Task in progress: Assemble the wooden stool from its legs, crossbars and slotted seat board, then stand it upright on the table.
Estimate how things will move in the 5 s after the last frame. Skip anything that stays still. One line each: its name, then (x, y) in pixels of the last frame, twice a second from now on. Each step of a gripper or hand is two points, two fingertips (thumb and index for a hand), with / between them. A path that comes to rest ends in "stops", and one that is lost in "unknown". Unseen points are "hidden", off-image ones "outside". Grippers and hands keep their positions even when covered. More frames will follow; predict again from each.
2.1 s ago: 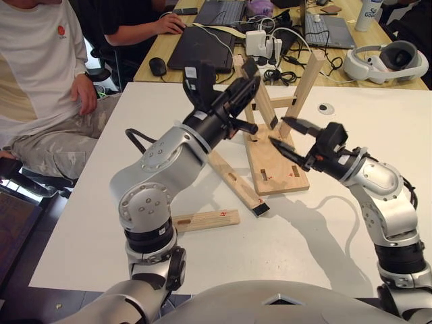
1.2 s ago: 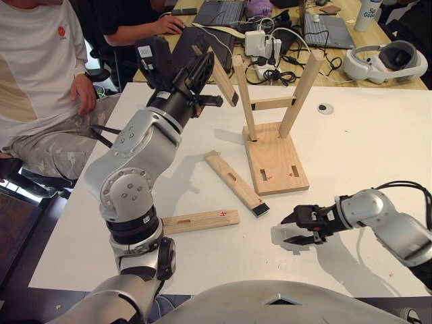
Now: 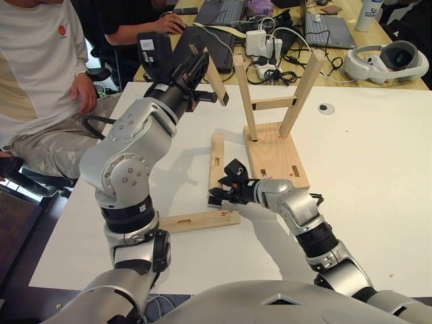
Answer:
short wooden crossbar with black ends: (211, 74) (192, 127) (201, 135) (209, 142) (216, 148) (218, 149) (221, 152) (217, 158) (213, 156) stops
wooden leg with black tip, marked 3: (217, 169) (215, 169) (215, 169) (215, 169) (215, 170) (217, 171) (219, 172) (215, 176) stops
left gripper: (199, 52)/(208, 53) (183, 112)/(190, 114) (193, 120)/(200, 122) (203, 128)/(210, 130) (210, 134)/(217, 136) (212, 135)/(220, 137) (216, 137)/(223, 139) (214, 145)/(220, 147) (200, 116)/(212, 120) (202, 112)/(217, 116) (208, 117)/(225, 119)
right gripper: (209, 191)/(218, 181) (242, 150)/(250, 141) (259, 134)/(266, 128) (276, 118)/(281, 115) (286, 108)/(290, 107) (286, 107)/(290, 106) (286, 107)/(290, 106) (287, 103)/(291, 102) (288, 102)/(292, 101) (287, 100)/(291, 100) (286, 99)/(290, 98)

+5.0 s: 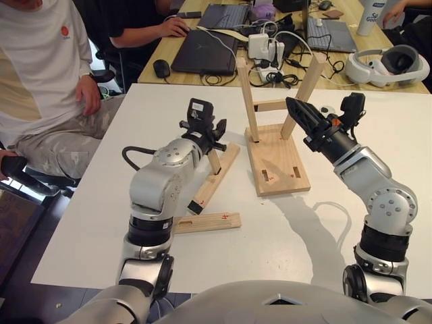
short wooden crossbar with black ends: (213, 156) (210, 161) (208, 166) (205, 166) (197, 149) (188, 133) (161, 60) (213, 2) (231, 2) (241, 2) (252, 3)
wooden leg with black tip, marked 3: (215, 178) (220, 176) (226, 175) (229, 171) (221, 158) (213, 145) (189, 79) (213, 21) (226, 17) (235, 19) (243, 20)
left gripper: (208, 117)/(225, 119) (209, 140)/(225, 144) (211, 163)/(225, 169) (210, 180)/(223, 186) (203, 172)/(214, 177) (195, 163)/(204, 168) (164, 102)/(172, 106) (167, 43)/(176, 53) (180, 40)/(189, 50) (181, 38)/(194, 41) (182, 37)/(199, 33)
right gripper: (286, 99)/(290, 98) (286, 101)/(291, 101) (287, 104)/(292, 103) (288, 107)/(292, 105) (289, 106)/(293, 105) (289, 106)/(293, 105) (291, 78)/(298, 78) (297, 0)/(310, 0) stops

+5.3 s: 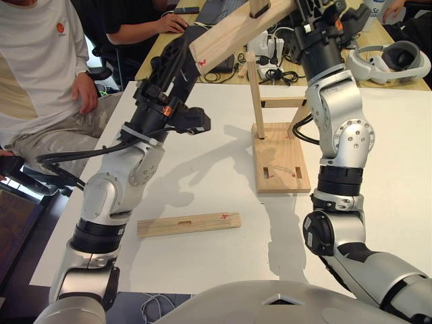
short wooden crossbar with black ends: (258, 3) (281, 1) (277, 161) (313, 143) (345, 139) (332, 133) (315, 157) (326, 176) (336, 196) (318, 204) (300, 202)
wooden leg with black tip, marked 3: (248, 22) (267, 19) (310, 143) (350, 136) (365, 151) (351, 141) (309, 122) (308, 134) (306, 147) (289, 158) (276, 157)
wooden leg marked 4: (189, 224) (189, 224) (189, 224) (205, 195) stops
left gripper: (183, 36)/(203, 28) (194, 140)/(206, 155) (173, 267)/(173, 294) (182, 175)/(192, 192) (188, 122)/(207, 134) (220, 115)/(243, 123) (234, 121)/(250, 126) (246, 114)/(260, 123) (259, 108)/(270, 121) (275, 104)/(287, 122) (275, 107)/(286, 119)
right gripper: (300, 0)/(307, 0) (321, 0)/(328, 0) (314, 113)/(320, 113) (358, 109)/(364, 112) (387, 127)/(392, 131) (372, 117)/(377, 121) (315, 82)/(323, 85) (307, 104)/(314, 103) (298, 125)/(305, 121) (277, 140)/(286, 131) (263, 142)/(274, 129)
hand (person in black shirt) on the right: (182, 32)/(188, 26) (180, 27)/(186, 21) (184, 37)/(189, 31) (184, 36)/(189, 30) (183, 34)/(188, 28) (182, 33)/(188, 27) (182, 32)/(188, 26) (167, 21)/(174, 16) (152, 10)/(160, 6) (156, 30)/(163, 27) (153, 23)/(158, 19)

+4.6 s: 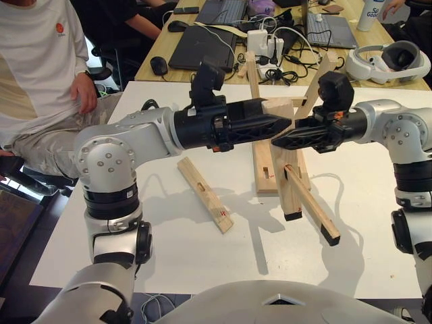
short wooden crossbar with black ends: (311, 204) (298, 201) (282, 188) (254, 148) (225, 97) (225, 92) (231, 97) (235, 111) (247, 125) (259, 139) (268, 150)
wooden leg with black tip, marked 3: (283, 159) (274, 157) (261, 148) (227, 122) (187, 86) (186, 80) (191, 88) (195, 110) (210, 118) (225, 127) (236, 134)
slotted seat board with two legs and crossbar attached: (284, 131) (284, 131) (284, 131) (284, 131) (283, 128) (280, 124) (278, 125) (275, 126) (276, 127) stops
left gripper: (278, 103)/(292, 122) (275, 108)/(285, 119) (261, 102)/(270, 110) (219, 77)/(228, 82) (167, 41)/(177, 43) (168, 33)/(178, 35) (170, 42)/(181, 44) (168, 69)/(179, 71) (189, 81)/(202, 83) (210, 93)/(225, 95) (224, 103)/(243, 105)
right gripper: (271, 142)/(281, 132) (261, 142)/(272, 129) (284, 142)/(284, 125) (300, 170)/(296, 151) (284, 205)/(288, 188) (258, 194)/(265, 177) (267, 188)/(274, 173) (286, 177)/(296, 162) (290, 161)/(303, 148) (294, 145)/(309, 134) (297, 132)/(315, 122)
hand (person in black shirt) on the right: (160, 38)/(165, 35) (151, 20)/(157, 15) outside outside (181, 33)/(187, 25) (180, 33)/(186, 25) (180, 33)/(185, 26) stops

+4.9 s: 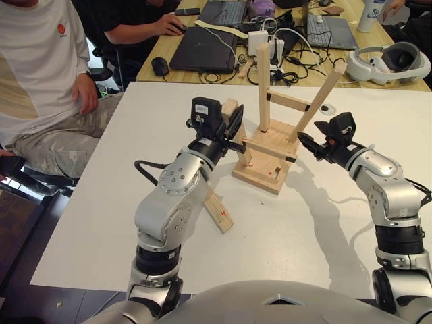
wooden leg marked 4: (205, 195) (205, 195) (205, 195) (209, 193) (215, 192) (214, 193) (210, 195) (206, 198) (249, 130) (292, 62) (313, 32)
left gripper: (227, 103)/(243, 105) (189, 106)/(214, 109) (158, 136)/(179, 139) (183, 170)/(198, 173) (199, 167)/(213, 171) (204, 172)/(217, 175) (201, 177)/(213, 178) (198, 182)/(209, 182) (239, 114)/(248, 129) (279, 46)/(287, 77) (306, 14)/(312, 53)
right gripper: (297, 132)/(315, 122) (301, 129)/(319, 120) (307, 127)/(326, 120) (304, 127)/(325, 122) (307, 124)/(328, 121) (314, 122)/(335, 120) (320, 120)/(342, 118) (327, 117)/(348, 116) (345, 69)/(364, 68) (363, 20)/(380, 19) (350, 6)/(365, 8)

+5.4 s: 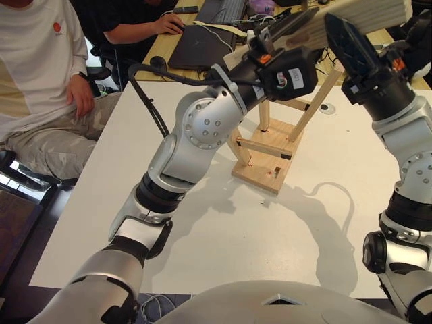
short wooden crossbar with black ends: (264, 148) (264, 148) (264, 148) (264, 148) (264, 149) (265, 149) (264, 149) (264, 148) (274, 148) (310, 145) (313, 142)
wooden leg with black tip, marked 3: (231, 134) (231, 134) (231, 134) (231, 134) (231, 134) (231, 134) (231, 133) (231, 133) (241, 135) (279, 145) (283, 143)
wooden leg marked 4: (319, 28) (324, 13) (342, 52) (364, 110) (353, 132) (341, 156) (338, 157) (329, 156) (335, 144) (351, 130) (356, 132)
slotted seat board with two legs and crossbar attached: (279, 129) (279, 129) (279, 129) (279, 129) (279, 129) (279, 129) (279, 129) (279, 128) (281, 127) (288, 125) (289, 123)
left gripper: (319, 7)/(323, 49) (272, 2)/(309, 37) (213, 26)/(254, 46) (149, 62)/(183, 62) (177, 68)/(207, 68) (172, 68)/(201, 69) (174, 67)/(204, 69) (178, 67)/(207, 69) (174, 67)/(203, 68) (171, 68)/(200, 69) (168, 67)/(197, 68)
right gripper: (327, 14)/(339, 19) (362, 3)/(372, 4) (372, 41)/(380, 42) (373, 97)/(379, 98) (360, 122)/(365, 123) (351, 146)/(356, 147) (351, 146)/(356, 147) (340, 144)/(345, 145) (341, 131)/(347, 132) (350, 120)/(356, 120) (358, 123)/(363, 123)
hand (person in white shirt) on the left: (68, 103)/(78, 117) (72, 103)/(83, 117) (76, 104)/(86, 118) (79, 106)/(88, 120) (78, 104)/(87, 118) (78, 102)/(85, 116) (78, 105)/(88, 119) (79, 106)/(88, 119) stops

